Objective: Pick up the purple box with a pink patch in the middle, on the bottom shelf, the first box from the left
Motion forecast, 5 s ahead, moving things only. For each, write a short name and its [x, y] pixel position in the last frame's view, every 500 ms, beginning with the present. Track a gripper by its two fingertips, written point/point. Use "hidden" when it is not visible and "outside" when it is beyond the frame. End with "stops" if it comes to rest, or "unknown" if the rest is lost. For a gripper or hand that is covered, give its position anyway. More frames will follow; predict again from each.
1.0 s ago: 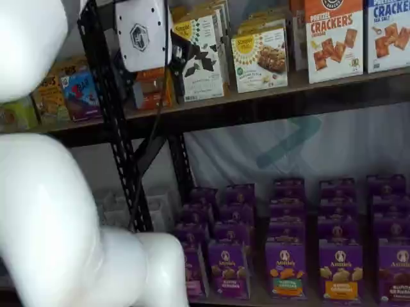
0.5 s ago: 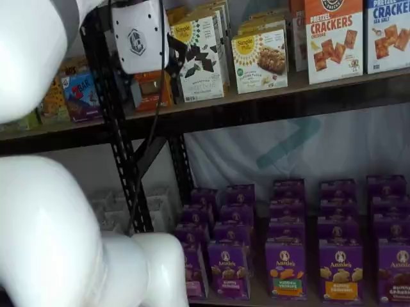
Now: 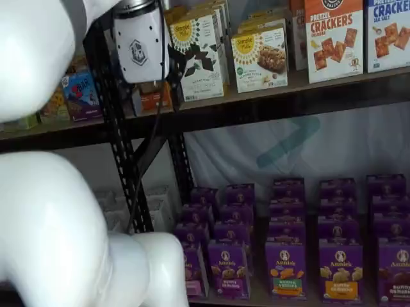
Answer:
gripper: [140, 110]/[175, 107] [148, 133]/[182, 132] [158, 168]/[189, 168] [162, 187]/[191, 188] [168, 201]/[195, 202] [173, 215]/[199, 216] [176, 225]/[201, 226] [180, 231]/[203, 230] [180, 236]/[203, 235] [176, 238]/[198, 239] [177, 236]/[198, 236]

